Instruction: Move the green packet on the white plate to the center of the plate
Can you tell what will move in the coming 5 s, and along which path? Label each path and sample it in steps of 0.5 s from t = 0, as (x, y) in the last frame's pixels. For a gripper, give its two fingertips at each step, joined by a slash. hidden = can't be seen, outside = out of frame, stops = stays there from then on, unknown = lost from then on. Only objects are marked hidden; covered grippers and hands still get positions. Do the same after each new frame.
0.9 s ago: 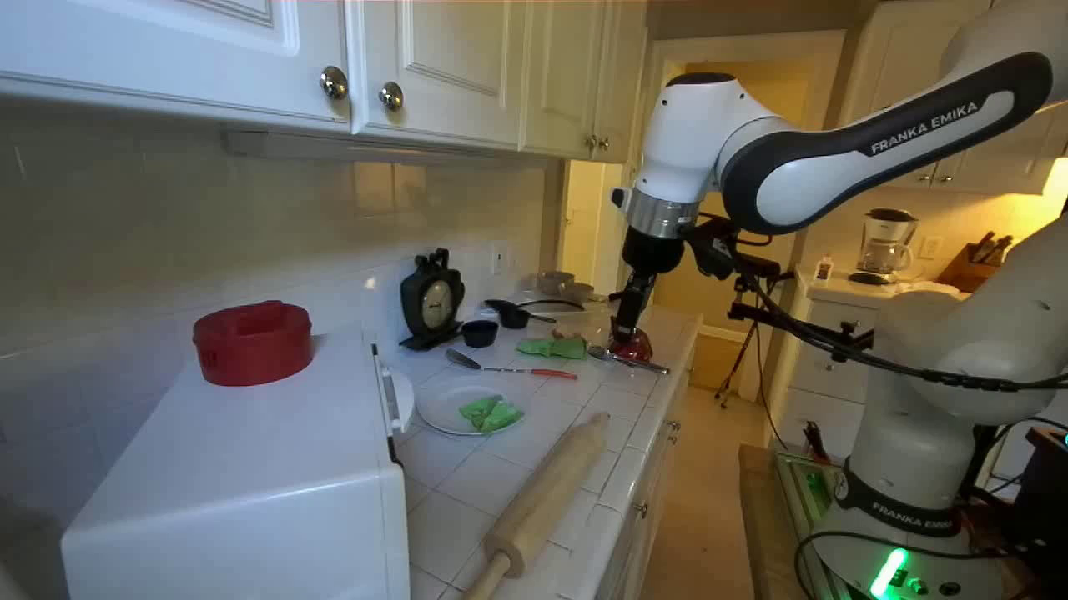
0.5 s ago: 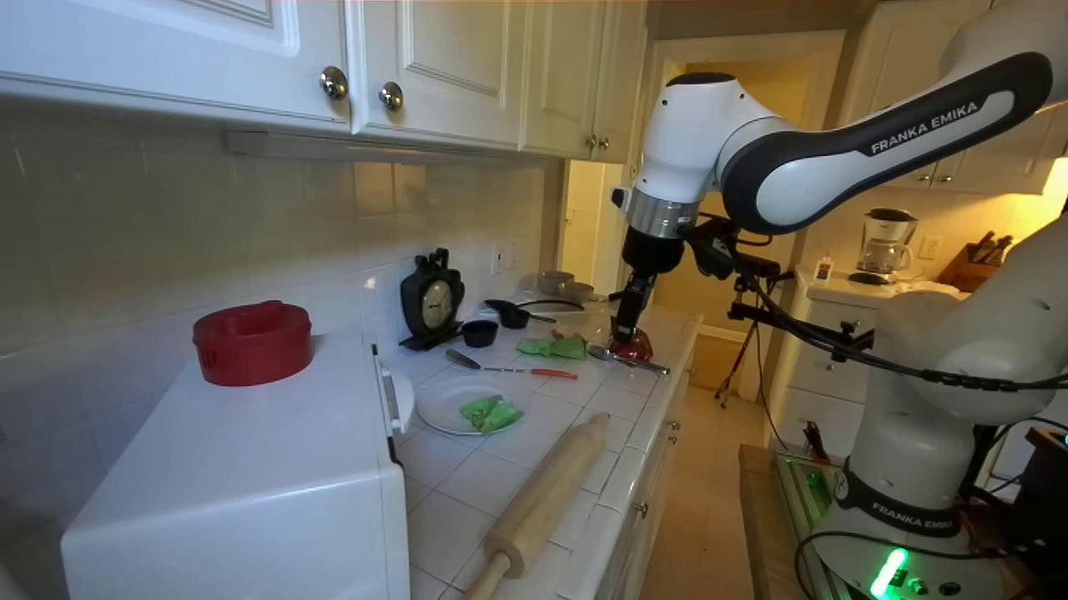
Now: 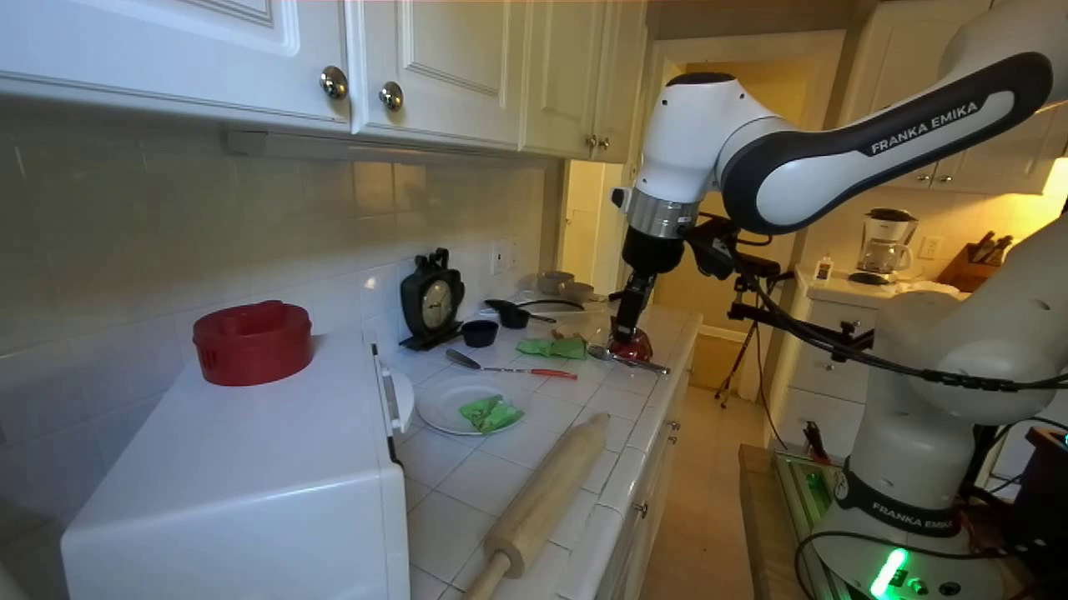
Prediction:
green packet: (491, 415) (491, 415) (491, 415) (491, 415) (491, 415) (491, 415) (491, 415) (492, 415) (481, 397) (472, 377) (471, 367)
gripper: (634, 310)/(620, 339) (627, 310)/(610, 337) (572, 331)/(537, 351) (527, 349)/(487, 366) (509, 374)/(470, 392) (508, 388)/(479, 401) (507, 396)/(492, 404) (507, 399)/(491, 406) (494, 399)/(493, 400) (481, 353)/(481, 353) (478, 353)/(478, 353)

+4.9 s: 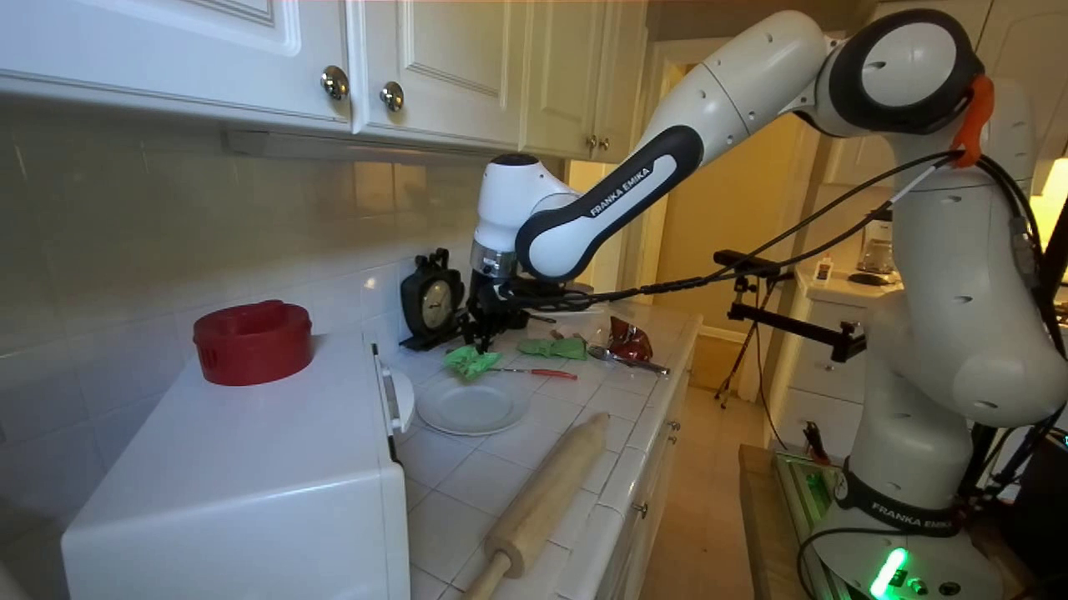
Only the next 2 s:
green packet: (471, 362) (471, 380) (476, 397) stops
gripper: (481, 350)/(481, 350) (479, 366)/(478, 366) (484, 384)/(484, 384) (491, 387)/(477, 391) (519, 323)/(484, 332)

